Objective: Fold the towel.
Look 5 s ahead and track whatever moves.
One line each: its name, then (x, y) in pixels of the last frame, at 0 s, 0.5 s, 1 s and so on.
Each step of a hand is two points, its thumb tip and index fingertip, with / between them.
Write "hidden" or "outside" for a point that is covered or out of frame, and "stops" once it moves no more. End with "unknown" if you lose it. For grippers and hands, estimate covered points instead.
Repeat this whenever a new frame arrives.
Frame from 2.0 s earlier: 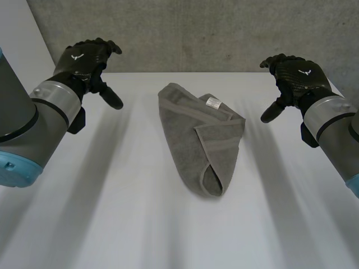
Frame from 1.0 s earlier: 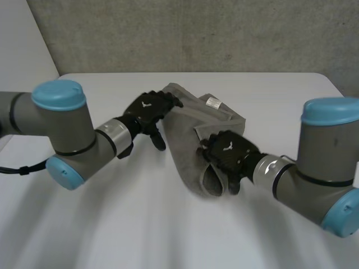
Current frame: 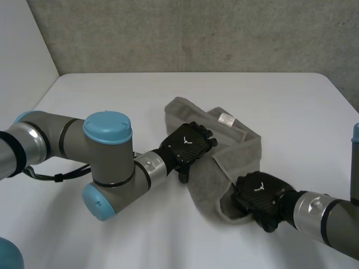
gray towel: (216, 159) (223, 175) (222, 177) (222, 177) (222, 177) (222, 177) (222, 177) (222, 177) (222, 177) (203, 180) (187, 183)
left robot hand: (184, 182)/(215, 144) (184, 172)/(211, 139) (186, 169)/(208, 148) (146, 152)/(167, 126) (198, 155)/(225, 128) (190, 156)/(217, 133) (181, 157)/(208, 137) (163, 161)/(191, 120) (139, 166)/(165, 120) (107, 151)/(125, 100) (108, 165)/(128, 112)
right robot hand: (268, 229)/(236, 207) (282, 243)/(240, 214) (286, 229)/(240, 184) (280, 216)/(240, 170) (283, 206)/(249, 159) (284, 207)/(251, 161) (286, 209)/(252, 164) (255, 151)/(245, 110) (235, 147)/(231, 136) (156, 176)/(143, 162) (190, 190)/(167, 155)

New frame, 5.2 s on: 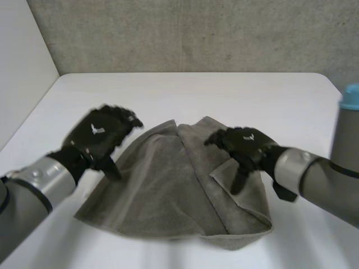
gray towel: (182, 184) (181, 182) (179, 181) (178, 179) (178, 175) (178, 173) (177, 173) (175, 173) (171, 159) (160, 95) (171, 119)
left robot hand: (117, 178)/(141, 126) (133, 204)/(156, 155) (149, 230)/(171, 184) (154, 232)/(171, 204) (137, 197)/(145, 178) (123, 183)/(131, 165) (119, 181)/(128, 164) (116, 180)/(125, 163) (115, 153)/(125, 135) (92, 80)/(104, 59) (99, 128)/(107, 109)
right robot hand: (234, 192)/(206, 143) (235, 196)/(213, 161) (236, 199)/(220, 178) (236, 197)/(225, 185) (237, 224)/(218, 202) (250, 215)/(228, 197) (247, 220)/(213, 191) (238, 220)/(210, 195) (236, 162)/(218, 146) (251, 92)/(236, 75) (251, 131)/(238, 116)

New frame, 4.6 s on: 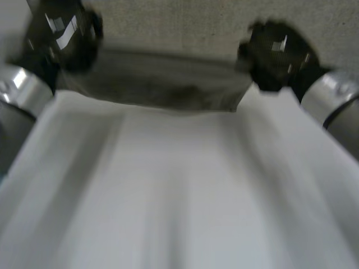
gray towel: (157, 80) (175, 128) (183, 146) (184, 145) (186, 143) (188, 142) (192, 141) (192, 146) (190, 154) (187, 156) (186, 158)
left robot hand: (86, 64)/(98, 42) (102, 143)/(109, 126) (100, 165)/(106, 149) (87, 149)/(94, 133) (74, 133)/(81, 116) (66, 128)/(75, 111) (63, 131)/(72, 113) (63, 130)/(71, 114) (69, 128)/(76, 114) (85, 136)/(94, 116) (86, 147)/(98, 111)
right robot hand: (255, 78)/(241, 61) (250, 144)/(238, 130) (259, 167)/(245, 153) (276, 162)/(259, 146) (293, 157)/(272, 139) (306, 151)/(287, 134) (316, 145)/(301, 130) (315, 140)/(303, 126) (302, 136)/(289, 122) (277, 134)/(264, 118) (281, 146)/(262, 118)

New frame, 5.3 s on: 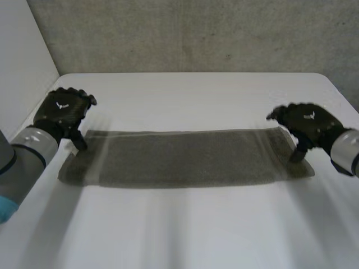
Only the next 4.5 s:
gray towel: (186, 158) (195, 162) (203, 165) (212, 169) (209, 168) (205, 167) (201, 167) (191, 169) stops
left robot hand: (84, 149)/(95, 104) (86, 152)/(97, 106) (88, 156)/(100, 109) (91, 159)/(103, 112) (111, 161)/(123, 112) (131, 162)/(143, 112) (144, 159)/(156, 108) (133, 138)/(140, 86) (141, 149)/(149, 100) (155, 167)/(165, 122)
right robot hand: (293, 160)/(268, 118) (264, 155)/(239, 117) (235, 150)/(210, 116) (206, 145)/(181, 115) (225, 145)/(203, 119) (243, 146)/(225, 124) (249, 151)/(232, 129) (209, 172)/(178, 137) (209, 174)/(184, 132) (218, 170)/(204, 124)

